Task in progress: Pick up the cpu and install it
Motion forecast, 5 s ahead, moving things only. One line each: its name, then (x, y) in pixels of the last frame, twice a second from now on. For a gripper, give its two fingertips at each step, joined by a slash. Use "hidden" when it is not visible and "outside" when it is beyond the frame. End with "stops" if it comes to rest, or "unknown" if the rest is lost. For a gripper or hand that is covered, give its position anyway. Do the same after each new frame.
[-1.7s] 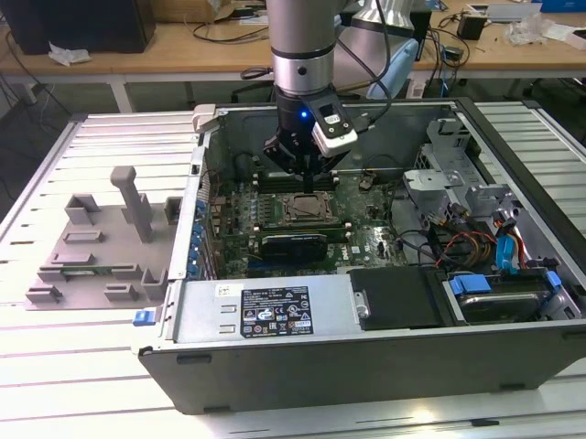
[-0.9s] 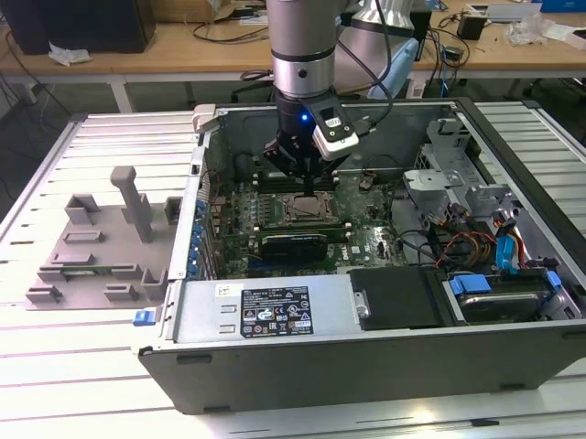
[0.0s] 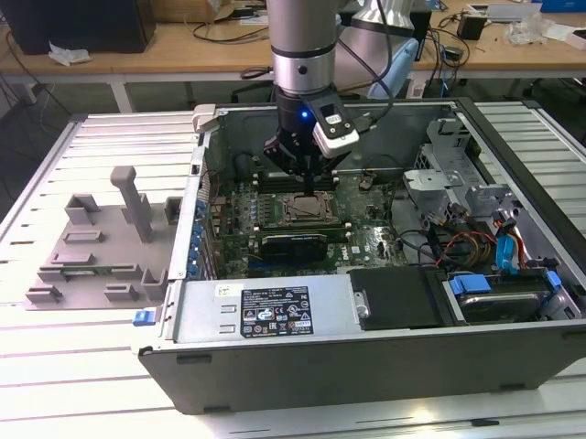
gripper: (310, 194)/(310, 194) (310, 191)/(310, 191) (311, 193)/(310, 193) (312, 202)/(312, 202) (309, 208)/(309, 208) (307, 210)/(307, 210) (304, 212)/(304, 212) (302, 213)/(302, 213) (297, 215)/(297, 215) (294, 217)/(294, 217) (293, 219)/(293, 219)

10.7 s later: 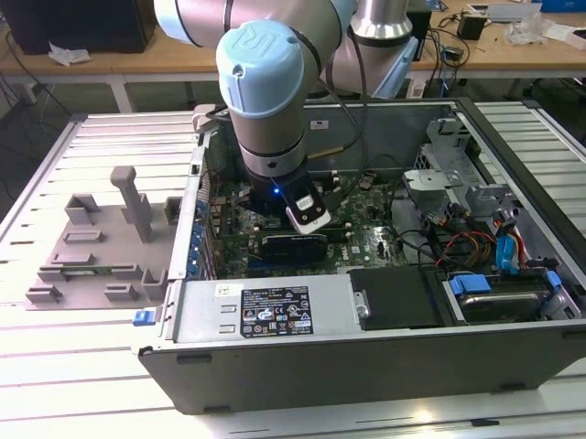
gripper: (287, 223)/(287, 223) (287, 224)/(287, 224) (287, 224)/(287, 224) (287, 223)/(287, 223) (287, 221)/(286, 221) (282, 221)/(282, 221) (281, 221)/(281, 221) (281, 218)/(281, 218) (282, 218)/(281, 218) (293, 220)/(292, 220) (307, 214)/(307, 214)

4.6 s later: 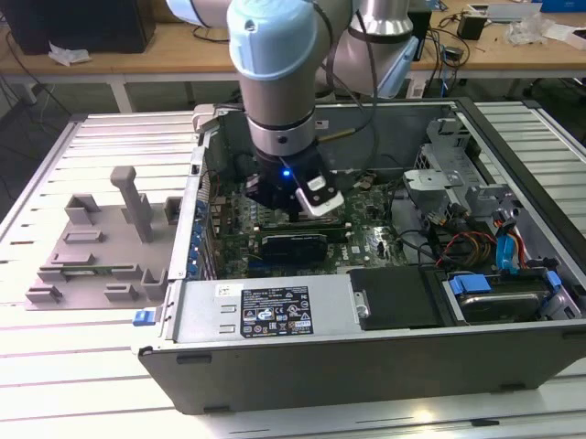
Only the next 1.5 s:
gripper: (296, 220)/(296, 220) (307, 213)/(307, 213) (306, 204)/(306, 204) (309, 202)/(308, 202)

